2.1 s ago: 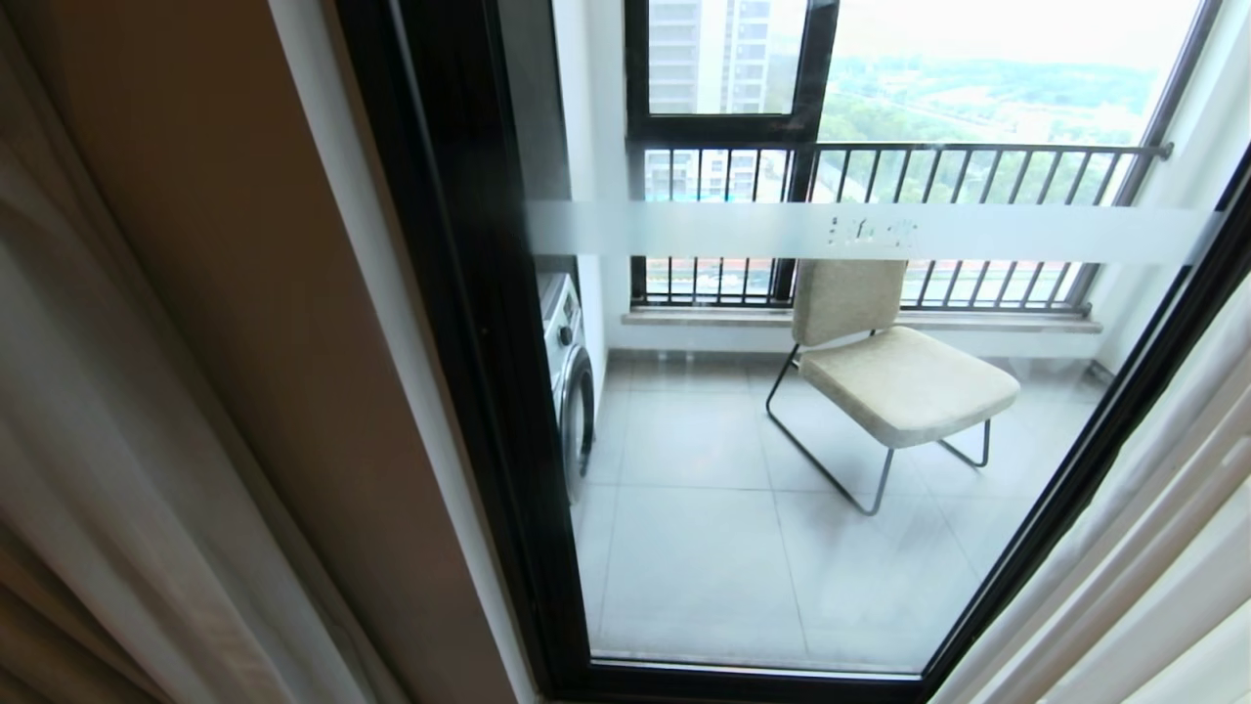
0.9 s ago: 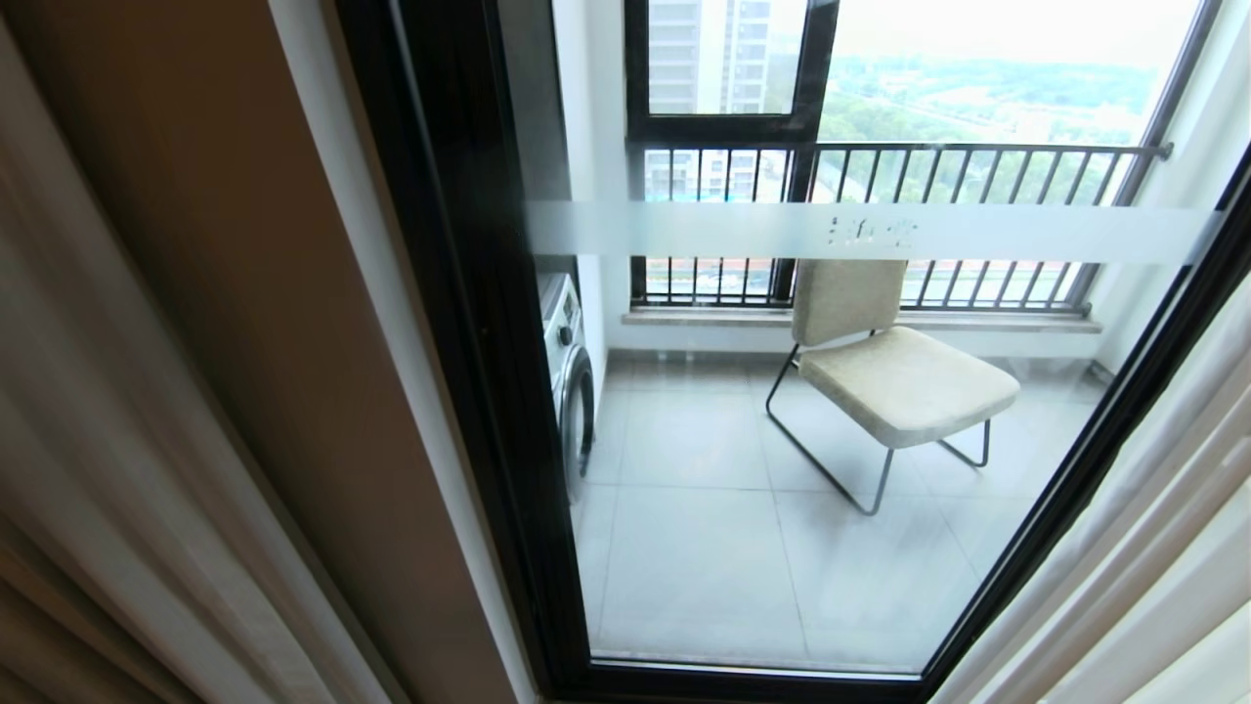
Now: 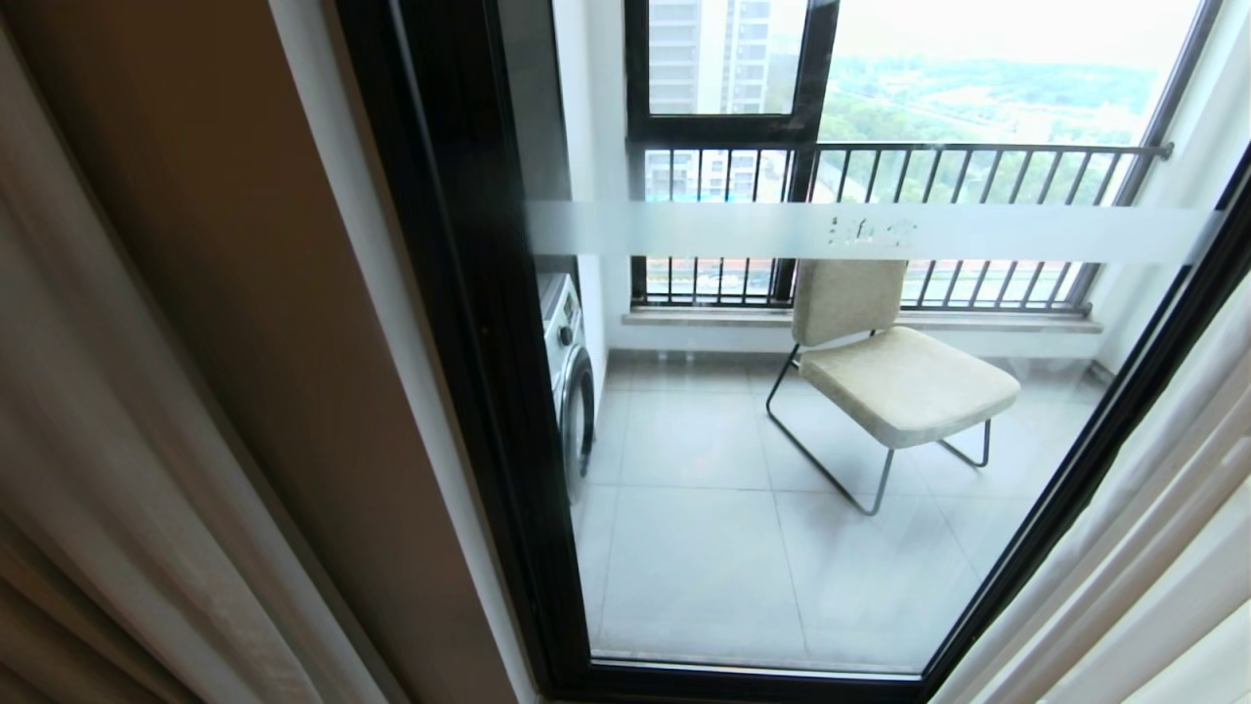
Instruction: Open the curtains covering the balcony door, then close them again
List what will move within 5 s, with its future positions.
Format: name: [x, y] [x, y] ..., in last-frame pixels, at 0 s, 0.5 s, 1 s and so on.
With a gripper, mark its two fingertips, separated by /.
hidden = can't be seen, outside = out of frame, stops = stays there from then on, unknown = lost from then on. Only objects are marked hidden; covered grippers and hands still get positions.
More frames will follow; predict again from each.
robot's left gripper: outside outside outside outside [109, 285]/[112, 284] [75, 536]/[79, 536] outside outside stops

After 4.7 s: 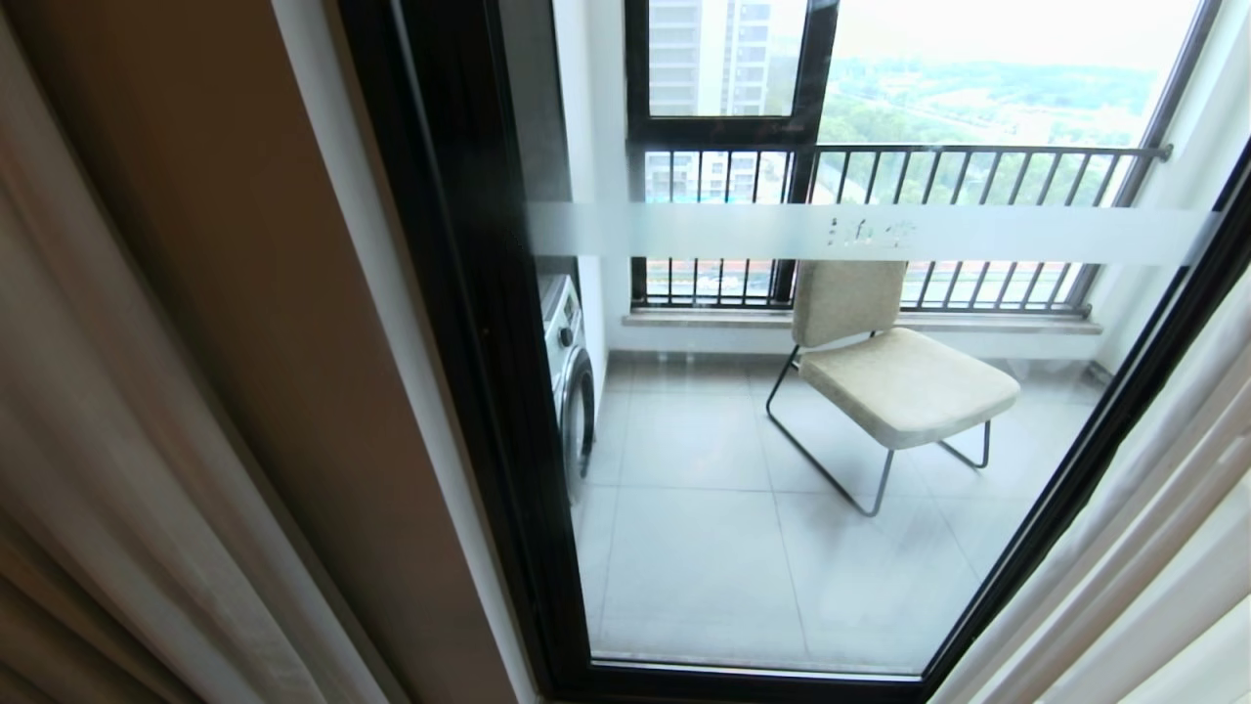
beige pleated curtain: [127, 469] [127, 469] [127, 469] [128, 473] [113, 523] [103, 545] stops
beige pleated curtain: [1151, 559] [1151, 559] [1151, 559] [1152, 560] [1128, 479] [1111, 436] stops

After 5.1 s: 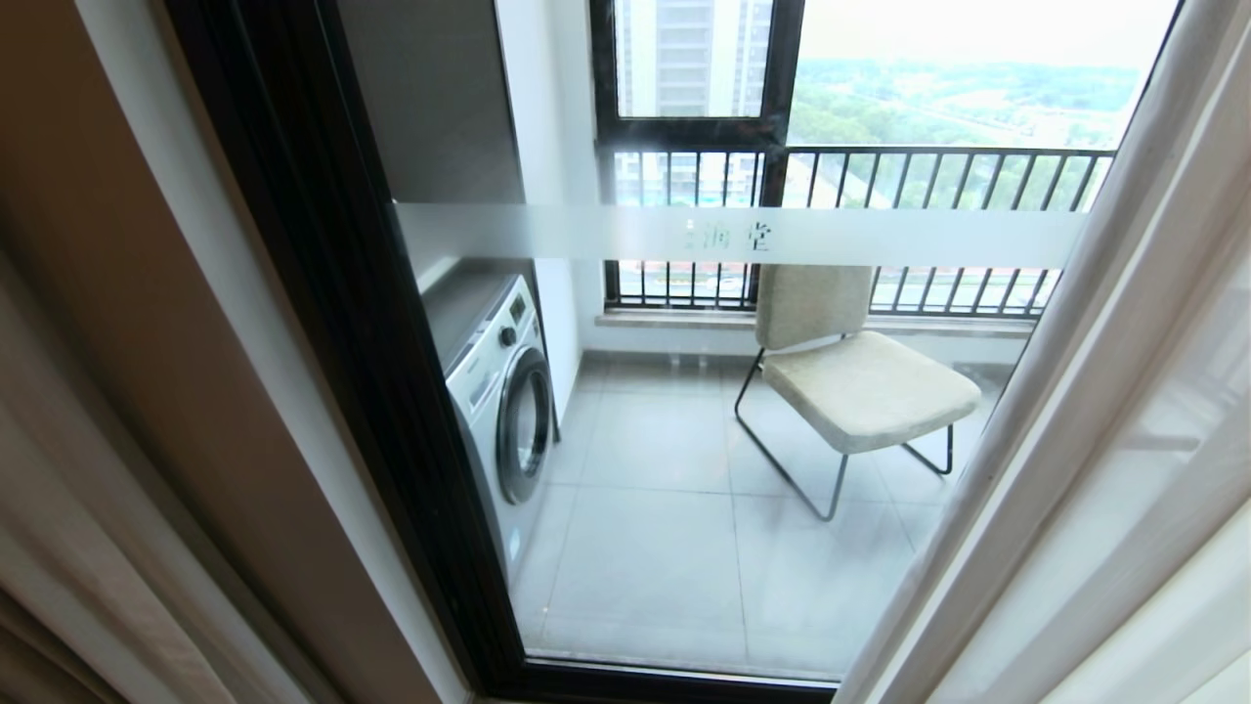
robot's right gripper: outside outside outside [1193, 161]/outside [1134, 110]/outside [1090, 76]/[1226, 72] [1095, 75]/[1185, 73] [1145, 76]/[1149, 76] [1168, 77]/[1172, 77] [1178, 70]/[1182, 70] [1181, 72]/[1185, 72]

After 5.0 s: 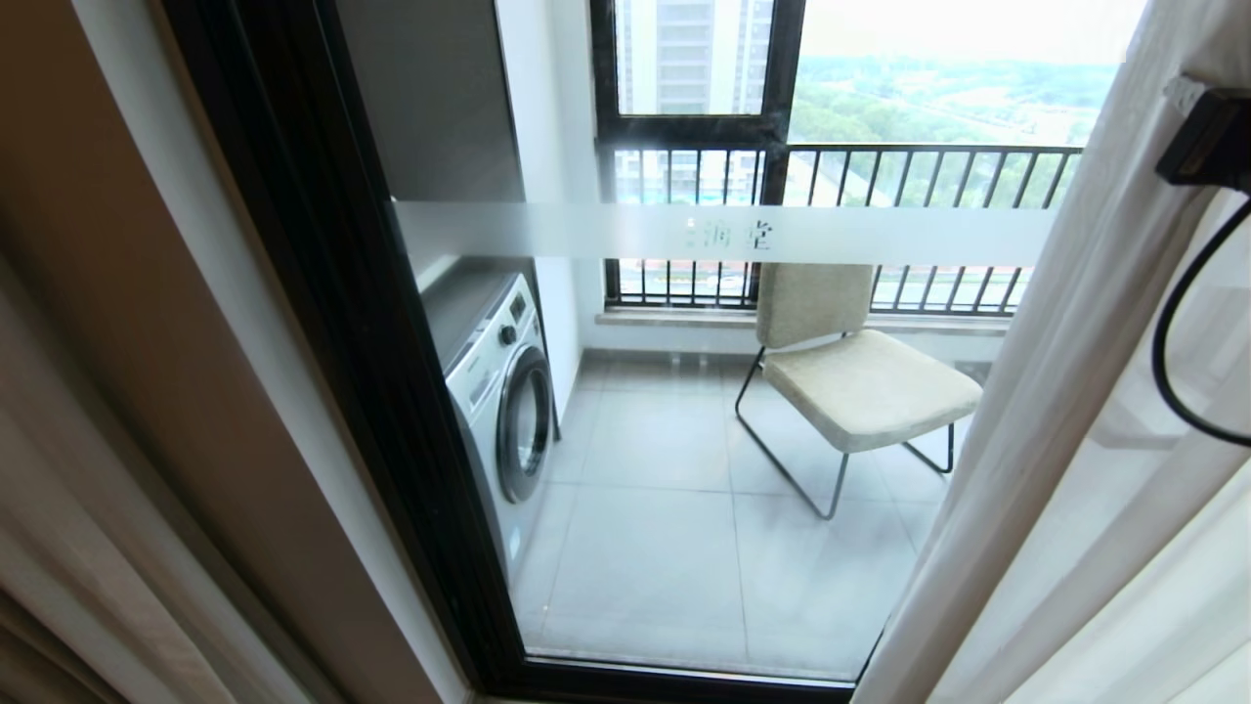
beige pleated curtain: [102, 548] [102, 548] [102, 548] [102, 548] [94, 564] [81, 589] [68, 614] [58, 633] [51, 643] [43, 653] [36, 663]
beige pleated curtain: [1104, 413] [1101, 416] [1104, 420] [1106, 422] [1100, 424] [1094, 415] [1099, 412] [1112, 423] [1116, 436] [1120, 450] [1127, 470]
robot's right gripper: [1181, 72]/[1185, 72] [1179, 85]/[1183, 85] [1185, 84]/[1189, 84] [1199, 90]/[1203, 90] [1201, 91]/[1205, 91] [1208, 99]/[1212, 99] [1248, 94]/outside outside outside outside outside

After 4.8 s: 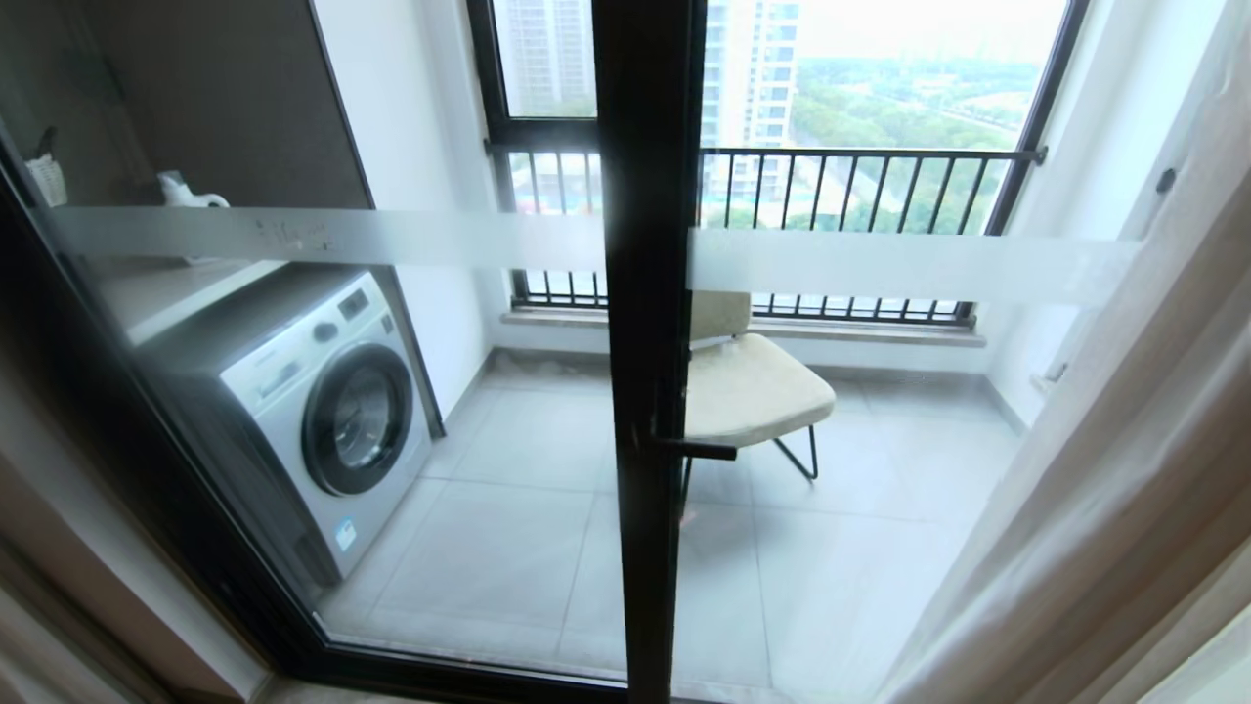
beige pleated curtain: [39, 659] [32, 668] [26, 676] [21, 679] [16, 682] hidden hidden hidden hidden hidden hidden
beige pleated curtain: [1122, 458] [1134, 489] [1144, 518] [1145, 534] stops

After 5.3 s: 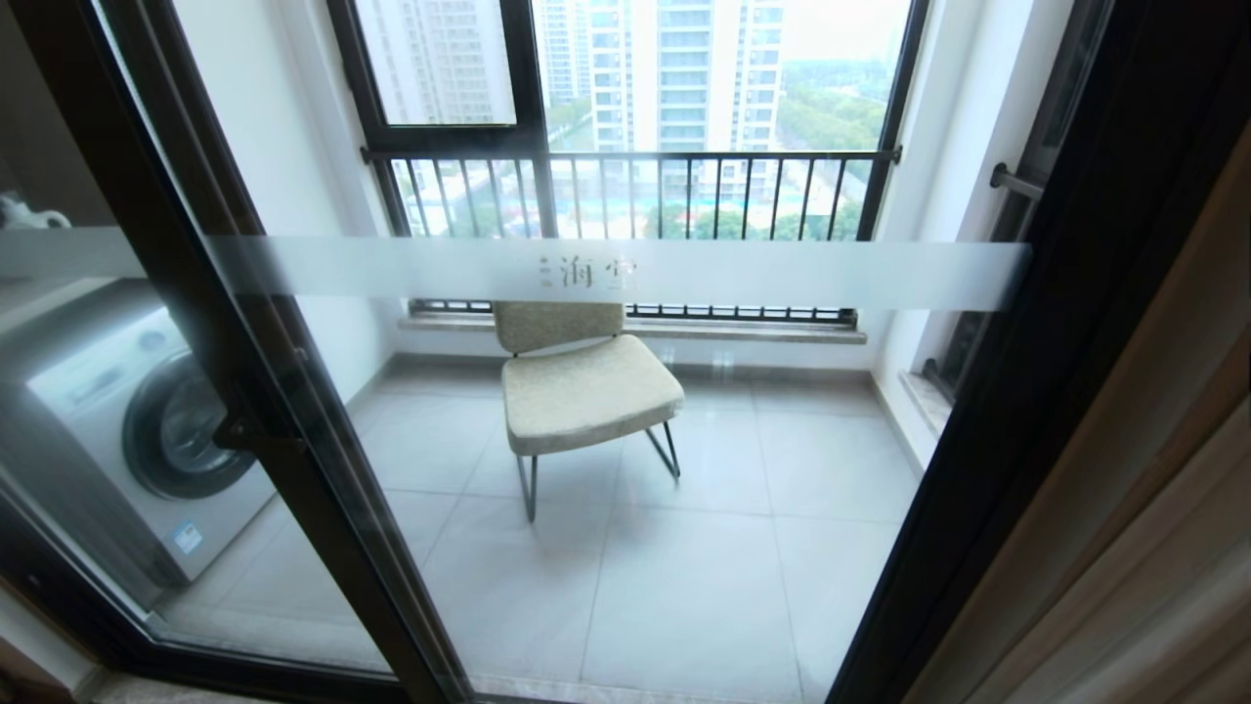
beige pleated curtain: [1153, 536] [1161, 550] [1190, 613] [1219, 672] [1230, 682] [1225, 674] [1203, 633] [1161, 550] stops

